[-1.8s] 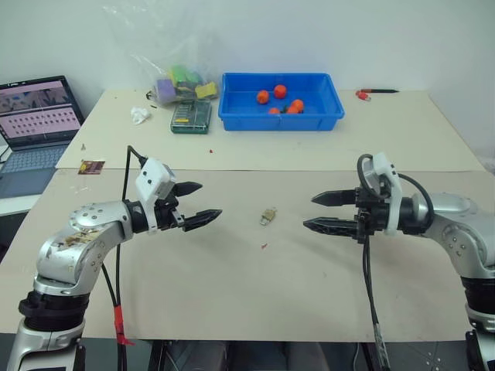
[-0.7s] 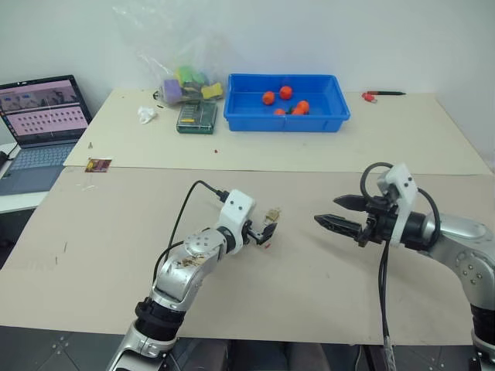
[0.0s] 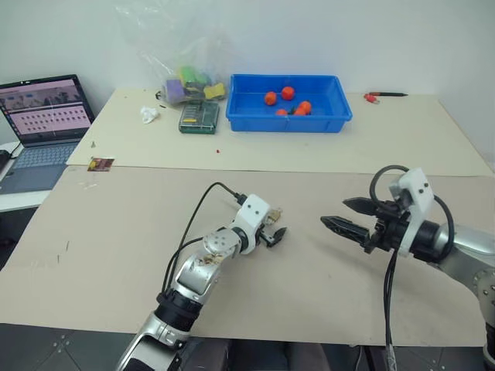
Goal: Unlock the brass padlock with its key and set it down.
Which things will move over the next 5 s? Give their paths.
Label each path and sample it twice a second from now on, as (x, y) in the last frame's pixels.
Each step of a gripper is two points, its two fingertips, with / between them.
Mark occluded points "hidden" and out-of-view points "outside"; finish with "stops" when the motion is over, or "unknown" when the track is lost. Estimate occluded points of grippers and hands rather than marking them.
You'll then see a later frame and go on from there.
brass padlock: (273, 217) (275, 218) (261, 223) (254, 236) (247, 235) (250, 232) (252, 229) (253, 225) (254, 213) (266, 219) (267, 219)
small metal key: (279, 210) (281, 211) (272, 220) (268, 237) (261, 237) (263, 232) (265, 229) (266, 225) (267, 213) (279, 220) (281, 220)
left gripper: (263, 214)/(287, 227) (270, 215)/(288, 223) (263, 217)/(270, 228) (262, 228)/(261, 241) (254, 228)/(252, 237) (256, 224)/(255, 234) (258, 222)/(257, 231) (259, 217)/(258, 227) (260, 206)/(259, 215) (271, 212)/(271, 221) (272, 212)/(271, 221)
right gripper: (342, 202)/(320, 218) (347, 200)/(323, 216) (332, 212)/(311, 226) (306, 223)/(290, 233) (288, 223)/(278, 233) (278, 220)/(267, 241) (271, 224)/(266, 236) (270, 225)/(269, 227) (272, 213)/(270, 216) (260, 237)/(254, 250) (292, 211)/(286, 223)

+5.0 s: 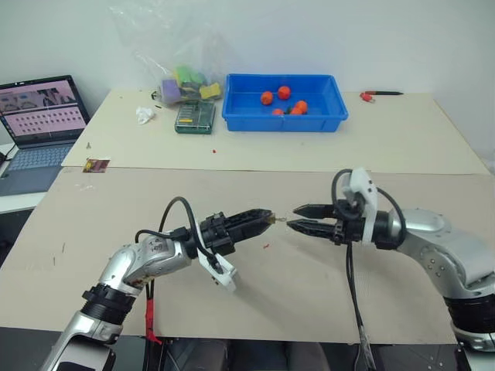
brass padlock: (267, 219) (268, 220) (265, 223) (262, 225) (260, 226) (258, 227) (262, 224) (267, 221) (267, 225) (271, 225) (278, 225)
small metal key: (281, 220) (281, 221) (278, 223) (275, 223) (274, 224) (272, 226) (277, 223) (283, 220) (282, 222) (286, 220) (293, 222)
left gripper: (272, 212)/(271, 221) (273, 213)/(273, 223) (271, 215)/(270, 226) (269, 216)/(268, 228) (266, 207)/(267, 229) (261, 193)/(265, 231) (256, 203)/(258, 227) (258, 211)/(256, 220) (262, 222)/(259, 227) (249, 216)/(250, 220) (237, 211)/(244, 232)
right gripper: (292, 211)/(286, 223) (282, 214)/(278, 226) (272, 214)/(268, 227) (267, 215)/(262, 225) (265, 218)/(260, 226) (261, 221)/(258, 229) (264, 219)/(262, 226) (269, 216)/(267, 223) (269, 218)/(266, 225) (273, 216)/(270, 224) (280, 218)/(278, 223)

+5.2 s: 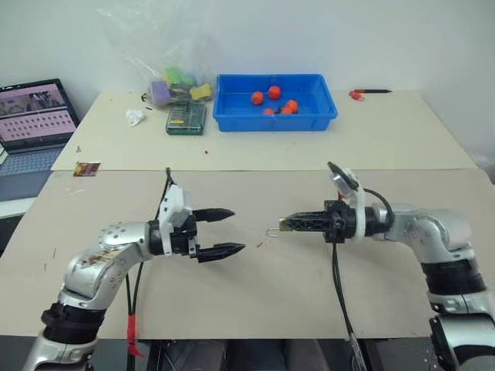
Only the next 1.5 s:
brass padlock: (281, 227) (262, 247) (272, 254) (271, 254)
small metal key: (295, 224) (275, 243) (283, 246) (282, 246)
left gripper: (235, 213)/(246, 246) (241, 208)/(258, 243) (243, 204)/(259, 237) (240, 199)/(256, 230)
right gripper: (282, 220)/(281, 225) (263, 238)/(261, 241) (303, 225)/(301, 240) (329, 221)/(332, 252)

